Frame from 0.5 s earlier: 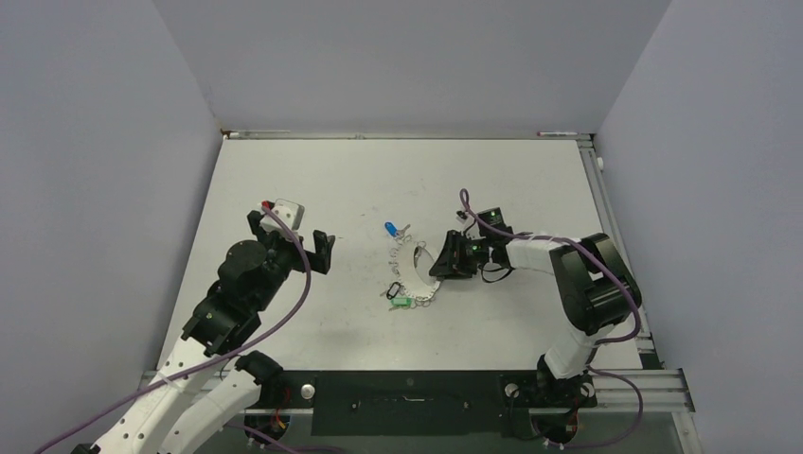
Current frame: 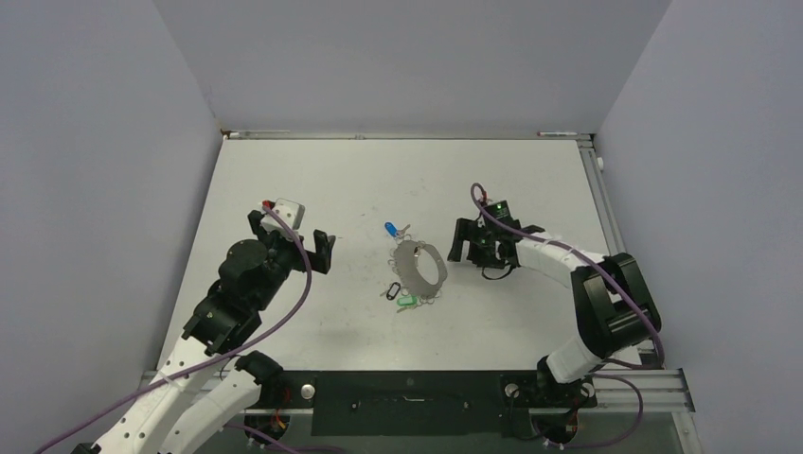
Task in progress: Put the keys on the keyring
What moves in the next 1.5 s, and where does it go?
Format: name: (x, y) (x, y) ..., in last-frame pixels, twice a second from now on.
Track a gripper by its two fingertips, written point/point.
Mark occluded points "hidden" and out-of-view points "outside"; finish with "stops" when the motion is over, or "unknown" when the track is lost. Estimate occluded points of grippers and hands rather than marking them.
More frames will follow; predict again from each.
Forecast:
robot's left gripper: (294, 223)/(332, 236) (292, 223)/(330, 235) (264, 224)/(306, 232) (249, 225)/(292, 229)
robot's right gripper: (449, 259)/(475, 264) (464, 220)/(496, 220) (489, 222)/(520, 224) (499, 223)/(530, 225)

